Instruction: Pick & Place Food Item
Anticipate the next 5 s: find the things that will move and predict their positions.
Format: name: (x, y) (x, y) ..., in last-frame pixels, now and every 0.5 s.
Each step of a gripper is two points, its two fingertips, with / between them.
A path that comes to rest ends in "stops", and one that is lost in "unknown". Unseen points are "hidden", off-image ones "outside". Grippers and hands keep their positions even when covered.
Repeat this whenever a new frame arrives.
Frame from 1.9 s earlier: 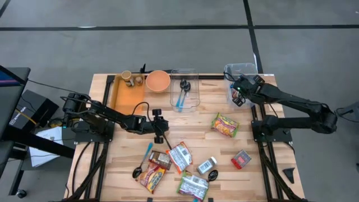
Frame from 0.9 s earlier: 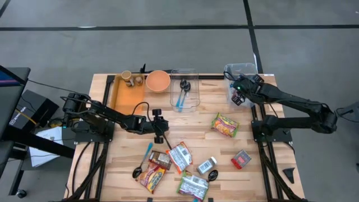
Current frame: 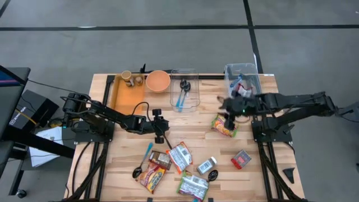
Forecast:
robot's right gripper: (218, 114)/(219, 109) (218, 127)/(218, 122) (218, 125)/(219, 120) (216, 125)/(218, 120) (217, 132)/(218, 127) (215, 131)/(217, 126) (217, 130)/(218, 126) (218, 127)/(218, 127) (218, 127)/(218, 127) (218, 125)/(218, 125) (221, 121)/(221, 121)

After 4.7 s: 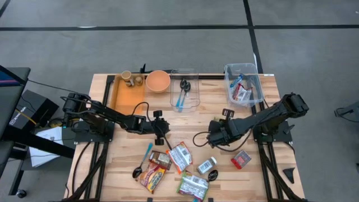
green ramen packet: (224, 127) (223, 124) (225, 121) (228, 108) (235, 93) (241, 88) stops
robot's right gripper: (219, 123)/(219, 123) (222, 120)/(222, 120) (223, 118)/(223, 118) (229, 102)/(229, 102) (239, 87)/(239, 87) (247, 78)/(247, 78) (247, 77)/(247, 77) (246, 78)/(246, 78) (242, 93)/(242, 93) (242, 93)/(242, 93) (231, 109)/(231, 109)

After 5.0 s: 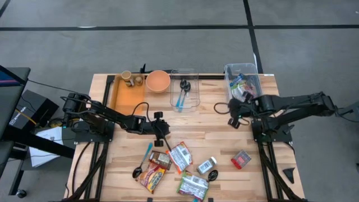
orange and white ramen packet: (179, 157) (179, 157) (179, 157) (179, 157) (179, 157) (179, 157) (181, 156) (184, 137) (183, 125) (184, 128) (185, 134)
robot's left gripper: (170, 127)/(170, 132) (172, 135)/(171, 140) (171, 148)/(168, 155) (170, 144)/(167, 155) (170, 149)/(167, 157) (168, 151)/(167, 155) (171, 150)/(171, 150) (182, 133)/(182, 133) (181, 120)/(181, 120) (183, 128)/(183, 128) (183, 132)/(183, 132)
robot's right gripper: (231, 109)/(231, 109) (219, 129)/(219, 129) (219, 130)/(219, 130) (219, 130)/(219, 130) (219, 130)/(219, 130) (219, 130)/(219, 130) (216, 130)/(216, 130) (213, 118)/(213, 118) (211, 119)/(211, 115) (207, 127)/(205, 114) (197, 128)/(193, 116)

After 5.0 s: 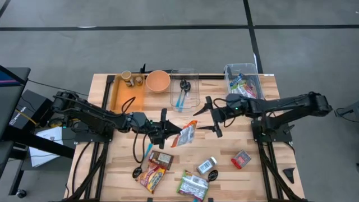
orange and white ramen packet: (185, 134) (185, 135) (185, 135) (186, 132) (187, 128) (200, 124) (210, 97) (231, 70) (239, 63) (234, 70) (233, 74)
robot's left gripper: (183, 132)/(183, 132) (183, 132)/(183, 132) (183, 132)/(183, 132) (183, 128)/(183, 129) (175, 110)/(176, 117) (162, 100)/(165, 108) stops
robot's right gripper: (197, 128)/(193, 116) (193, 130)/(189, 118) (193, 128)/(191, 124) (192, 126)/(192, 125) (195, 125)/(195, 125) (206, 119)/(206, 119) (212, 102)/(212, 102) (240, 67)/(240, 67) (247, 62)/(247, 62) (236, 71)/(236, 71) (232, 75)/(233, 74)

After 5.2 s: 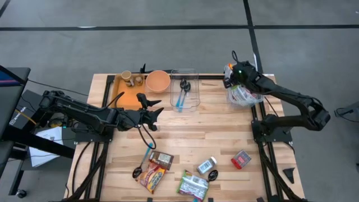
small red box: (241, 159) (241, 159) (241, 159) (241, 159) (241, 159) (241, 159) (241, 159) (240, 159) (225, 152) (210, 142) (209, 142)
robot's right gripper: (231, 74)/(233, 73) (232, 77)/(236, 74) (232, 83)/(236, 80) (232, 84)/(236, 81) (225, 113)/(226, 108) (236, 145)/(239, 137) (255, 156)/(258, 150) (254, 169)/(255, 169) (233, 155)/(233, 155) (216, 127)/(216, 127) (213, 132)/(214, 130)

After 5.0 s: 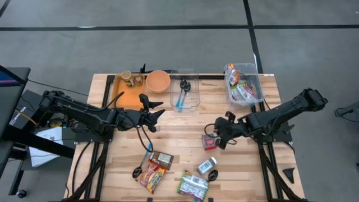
small red box: (209, 142) (209, 142) (209, 142) (209, 142) (209, 142) (209, 142) (211, 141) (214, 140) (215, 139) (212, 135) (207, 130)
robot's right gripper: (213, 132)/(214, 130) (209, 144)/(213, 133) (205, 137)/(215, 134) (201, 147)/(213, 143) (209, 150)/(220, 141) (204, 144)/(216, 137) (205, 144)/(217, 136) (211, 144)/(222, 136) (211, 143)/(220, 137) (212, 144)/(220, 137) (206, 137)/(213, 130)

